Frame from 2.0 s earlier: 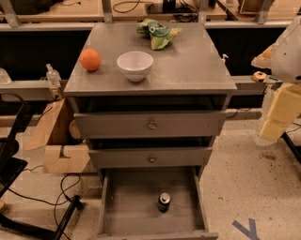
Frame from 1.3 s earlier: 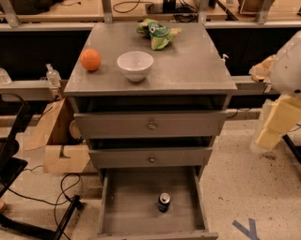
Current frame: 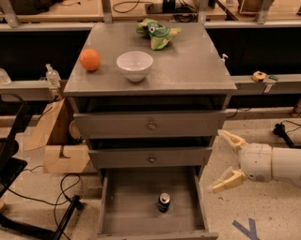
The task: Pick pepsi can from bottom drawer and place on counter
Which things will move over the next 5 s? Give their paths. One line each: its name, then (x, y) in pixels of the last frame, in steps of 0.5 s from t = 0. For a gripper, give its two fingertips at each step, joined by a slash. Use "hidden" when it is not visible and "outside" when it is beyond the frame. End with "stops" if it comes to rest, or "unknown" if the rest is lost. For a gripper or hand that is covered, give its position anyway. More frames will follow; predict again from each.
robot gripper: (219, 132)/(210, 190) (200, 143)/(191, 199) (185, 160)/(178, 212) (174, 174)/(171, 221) (169, 175)/(166, 221) (165, 178)/(163, 221) (166, 179)/(164, 218) (164, 181)/(162, 216) (162, 187)/(160, 213) (159, 193)/(158, 211) (158, 196)/(157, 209)

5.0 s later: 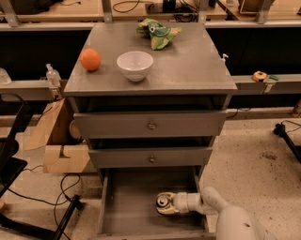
blue pepsi can: (162, 203) (165, 202) (172, 198) (187, 197) (203, 196) (205, 187) (211, 179) (229, 137) (238, 98) (243, 77) (234, 63)
robot gripper: (158, 196)/(157, 209) (160, 195)/(160, 208) (168, 190)/(167, 205) (182, 187)/(182, 204) (195, 184)/(196, 202) (197, 173)/(198, 193) (203, 164)/(203, 184) (224, 121)/(221, 139) (235, 83)/(230, 97) (240, 63)/(235, 75) (231, 50)/(225, 60)

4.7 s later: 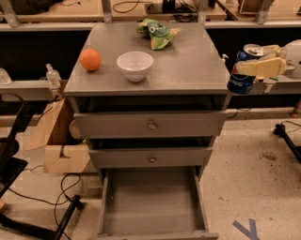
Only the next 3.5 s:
blue pepsi can: (245, 69) (229, 60) (213, 50) (198, 55) (191, 58) (188, 61) (186, 61) (185, 60)
robot gripper: (242, 56)/(237, 67) (225, 47)/(220, 57) (208, 37)/(203, 47) (192, 44)/(188, 52) (186, 47)/(182, 54) (183, 50)/(179, 56) (182, 49)/(176, 58) (182, 48)/(174, 60)

